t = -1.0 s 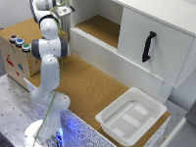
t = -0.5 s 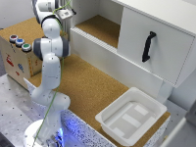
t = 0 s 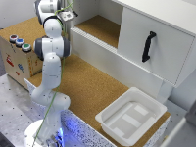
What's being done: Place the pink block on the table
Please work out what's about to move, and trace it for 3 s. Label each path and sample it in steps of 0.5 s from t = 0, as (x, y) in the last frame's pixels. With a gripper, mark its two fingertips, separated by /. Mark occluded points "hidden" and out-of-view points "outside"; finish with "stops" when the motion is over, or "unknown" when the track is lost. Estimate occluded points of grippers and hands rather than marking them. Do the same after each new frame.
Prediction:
pink block: hidden hidden hidden hidden (65, 33) (71, 40) (74, 45)
gripper: (61, 28)/(53, 31) (61, 28)/(53, 31) (59, 29)/(56, 30) (64, 25)/(60, 26) (69, 29)/(65, 28) (75, 35)/(71, 34) (80, 47)/(76, 45)

